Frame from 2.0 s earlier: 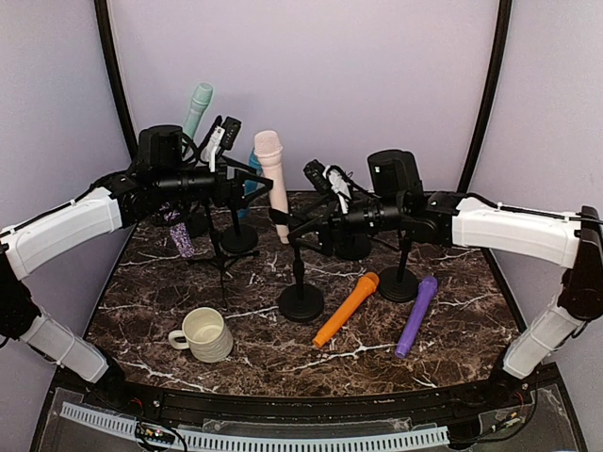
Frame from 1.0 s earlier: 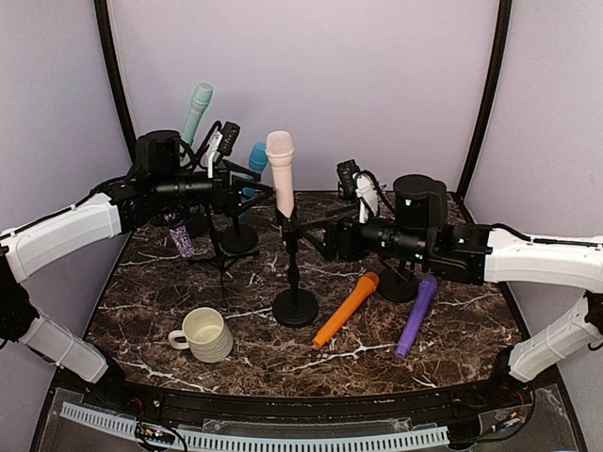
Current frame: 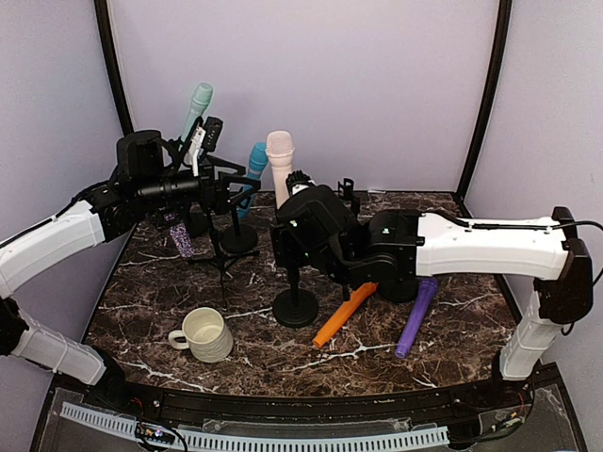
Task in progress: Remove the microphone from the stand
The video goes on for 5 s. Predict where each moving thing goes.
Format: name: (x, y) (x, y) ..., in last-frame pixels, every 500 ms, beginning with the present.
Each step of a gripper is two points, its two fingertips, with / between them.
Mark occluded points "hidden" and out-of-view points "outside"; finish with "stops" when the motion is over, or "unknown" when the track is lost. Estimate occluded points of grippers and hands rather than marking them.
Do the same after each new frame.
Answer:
pink microphone: (282, 184) (286, 185) (281, 194) (281, 193) (280, 193) (277, 192) (265, 179) (252, 165) (245, 158) stops
robot's left gripper: (245, 171)/(259, 185) (258, 184)/(267, 199) (275, 190)/(279, 204) (290, 185)/(292, 197) (288, 189)/(290, 197) (287, 189)/(289, 198) (273, 170)/(277, 180) (256, 156)/(262, 166) (247, 147)/(254, 158) stops
robot's right gripper: (274, 235)/(308, 227) (294, 237)/(321, 227) (283, 234)/(307, 221) (289, 246)/(314, 231) (289, 240)/(314, 227) (297, 233)/(304, 229) (296, 235)/(305, 230) (290, 245)/(315, 228) (291, 268)/(317, 250) (292, 285)/(315, 270) (294, 284)/(314, 272)

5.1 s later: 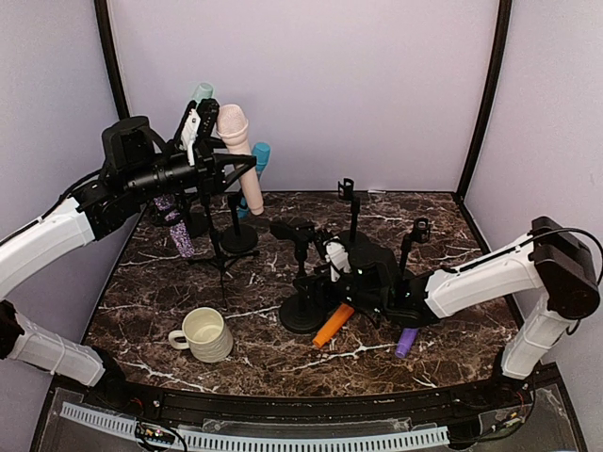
pink microphone: (241, 156) (242, 158) (239, 161) (240, 165) (242, 168) (242, 169) (249, 176) (286, 238) (313, 280) (324, 293) (330, 295)
black round-base microphone stand: (301, 281) (301, 277) (306, 247) (308, 221) (310, 205) (311, 198) stops
robot's left gripper: (247, 150)/(254, 160) (248, 151)/(255, 162) (246, 154)/(253, 165) (246, 158)/(253, 168) (249, 162)/(256, 173) (249, 163)/(256, 174) (255, 169)/(261, 179) (290, 230)/(297, 240) (319, 283)/(327, 289) (335, 284)/(344, 289) (340, 287)/(350, 291)
robot's right gripper: (294, 282)/(314, 271) (293, 276)/(303, 271) (299, 248)/(306, 245) (300, 198)/(307, 196) (307, 195)/(313, 194) (301, 200)/(317, 195) (297, 209)/(322, 200) (323, 167)/(354, 157) (389, 175)/(422, 172) (403, 191)/(434, 189) (408, 190)/(439, 191)

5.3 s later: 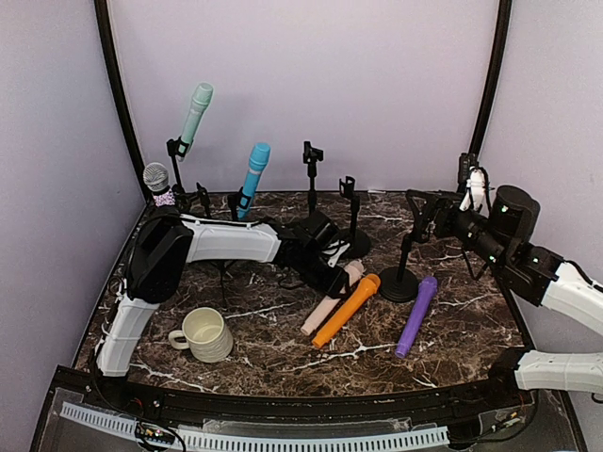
glittery microphone with silver head: (170, 209) (170, 209) (170, 209) (170, 209) (156, 237) (130, 293) (114, 324) (109, 330) stops
black tripod microphone stand: (209, 240) (209, 240) (209, 240) (209, 240) (196, 252) (171, 277) (155, 291) (149, 296) stops
robot's left gripper: (336, 290)/(349, 295) (341, 286)/(358, 293) (330, 213)/(353, 227) (265, 157)/(288, 166) (171, 125)/(193, 124) (128, 167)/(154, 164) (141, 174)/(164, 171) (145, 182)/(168, 179) stops
robot's right gripper: (408, 192)/(438, 193) (409, 192)/(438, 194) (407, 192)/(436, 194) (366, 208)/(392, 202) (285, 213)/(312, 202) (230, 217)/(254, 205) (217, 239)/(241, 226) (206, 240)/(231, 231) (184, 240)/(208, 235) (181, 248)/(200, 246) (180, 242)/(195, 241)

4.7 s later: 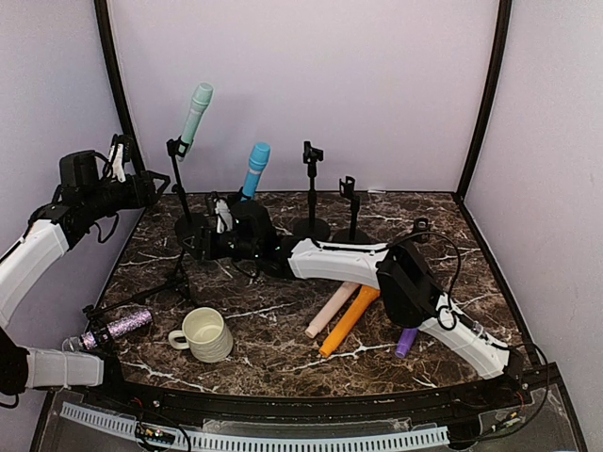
glittery microphone with silver head: (107, 332) (107, 332) (115, 325) (143, 316) (161, 306) (166, 303) (167, 302) (168, 302) (170, 297) (172, 289) (174, 286)
black tripod microphone stand: (147, 298) (147, 298) (156, 292) (188, 285) (208, 281) (214, 278) (215, 278) (215, 277) (218, 274) (221, 269) (222, 267)
robot's left gripper: (146, 182)/(168, 179) (147, 182)/(169, 179) (146, 183)/(169, 180) (147, 184)/(169, 181) (144, 223)/(163, 215) (133, 274)/(149, 259) (145, 308)/(153, 299) (155, 311)/(161, 303) (157, 302)/(166, 291) (164, 280)/(171, 273) (164, 279)/(172, 273)
robot's right gripper: (179, 242)/(197, 241) (181, 243)/(192, 243) (195, 244)/(199, 244) (231, 234)/(234, 235) (255, 230)/(258, 231) (261, 229)/(265, 230) (264, 228)/(267, 230) (264, 228)/(267, 230) (270, 228)/(273, 230) (278, 227)/(280, 229) (278, 227)/(280, 228)

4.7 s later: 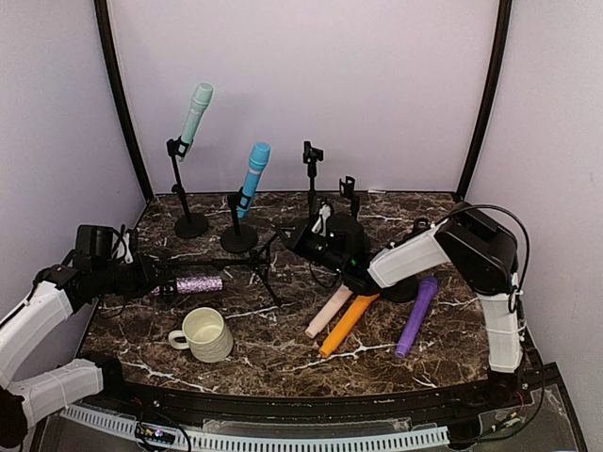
glittery microphone with silver head: (173, 286) (174, 285) (174, 285) (175, 283) (173, 267) (172, 244) (185, 227) (209, 212) (226, 202) stops
black tripod microphone stand: (222, 267) (222, 267) (222, 267) (223, 266) (222, 258) (222, 248) (231, 242) (250, 244) (263, 246) stops
robot's left gripper: (165, 278)/(171, 273) (164, 279)/(172, 274) (165, 278)/(173, 275) (169, 278)/(172, 277) (166, 254)/(168, 253) (168, 229)/(171, 228) (190, 211)/(192, 212) (226, 201)/(229, 202) (244, 200)/(247, 203) (244, 190)/(256, 202) (205, 133)/(228, 145)
robot's right gripper: (278, 227)/(281, 229) (278, 227)/(280, 228) (278, 226)/(280, 228) (279, 226)/(281, 228) (280, 223)/(287, 229) (289, 203)/(307, 209) (260, 217)/(273, 207) (248, 237)/(262, 229) (266, 244)/(285, 242) (271, 237)/(290, 237) (275, 248)/(296, 250)

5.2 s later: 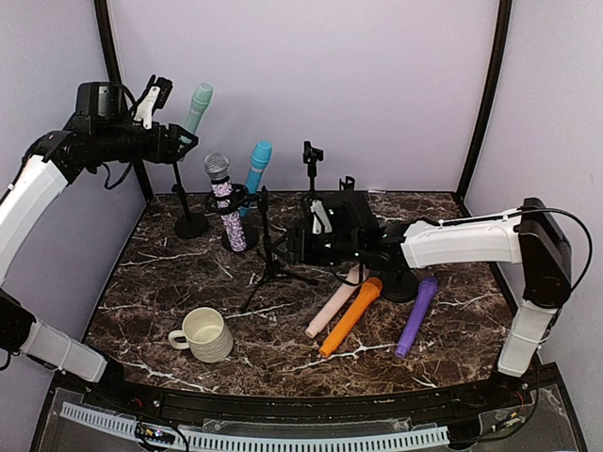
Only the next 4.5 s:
robot's left gripper: (175, 137)/(197, 141) (144, 178)/(166, 177) (143, 179)/(165, 178) (142, 177)/(164, 176) (143, 177)/(165, 177) (153, 178)/(173, 179) (158, 180)/(177, 182) stops
robot's right gripper: (272, 248)/(292, 252) (260, 245)/(277, 250) (263, 246)/(273, 249) (264, 249)/(274, 250) (264, 249)/(271, 250) (272, 249)/(279, 248) (277, 246)/(284, 245) (280, 256)/(301, 254) (281, 242)/(299, 247) (279, 245)/(291, 250)

